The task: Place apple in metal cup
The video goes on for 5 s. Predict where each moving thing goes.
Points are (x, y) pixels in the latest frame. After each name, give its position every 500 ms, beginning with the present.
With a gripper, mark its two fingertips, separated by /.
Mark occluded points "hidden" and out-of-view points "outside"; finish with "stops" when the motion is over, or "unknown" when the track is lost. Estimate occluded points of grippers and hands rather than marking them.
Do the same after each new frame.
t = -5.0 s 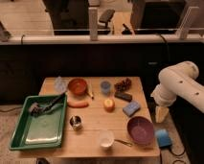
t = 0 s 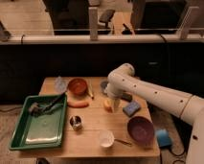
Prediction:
red-yellow apple: (109, 105) (109, 105) (109, 105) (109, 105) (109, 105) (109, 105) (109, 105) (108, 103) (108, 101) (107, 100) (107, 99)
robot's right gripper: (112, 110)/(104, 92) (110, 110)/(102, 93) (109, 110)/(100, 94) (108, 110)/(99, 94) (107, 110)/(98, 94) (107, 110)/(97, 95) (106, 110)/(96, 95) (105, 110)/(95, 96) (103, 108)/(95, 96) (99, 103)/(95, 98) (96, 99)/(95, 98)

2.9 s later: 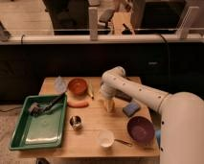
red-yellow apple: (109, 105) (108, 103) (108, 102) (107, 100) stops
robot's right gripper: (106, 110)/(96, 95) (105, 110)/(95, 95) (104, 108)/(94, 96) (100, 104)/(95, 98) (97, 99)/(96, 98) (96, 98)/(93, 95) (100, 104)/(91, 93) (101, 105)/(88, 91) (106, 104)/(92, 92) (109, 105)/(94, 95) (113, 105)/(97, 96)

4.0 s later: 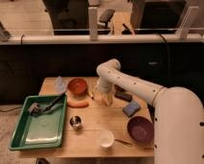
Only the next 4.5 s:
red-yellow apple: (107, 99) (107, 99) (107, 99) (108, 99) (109, 99) (109, 96) (108, 95) (107, 93) (102, 93) (98, 92)
robot's right gripper: (106, 104)/(92, 92) (109, 105)/(94, 95) (113, 105)/(97, 96) (110, 103)/(102, 98) (107, 99)/(106, 99) (106, 98)/(105, 97) (107, 96)/(106, 96) (106, 95)/(105, 95) (101, 94)/(100, 94) (97, 94)/(95, 93)

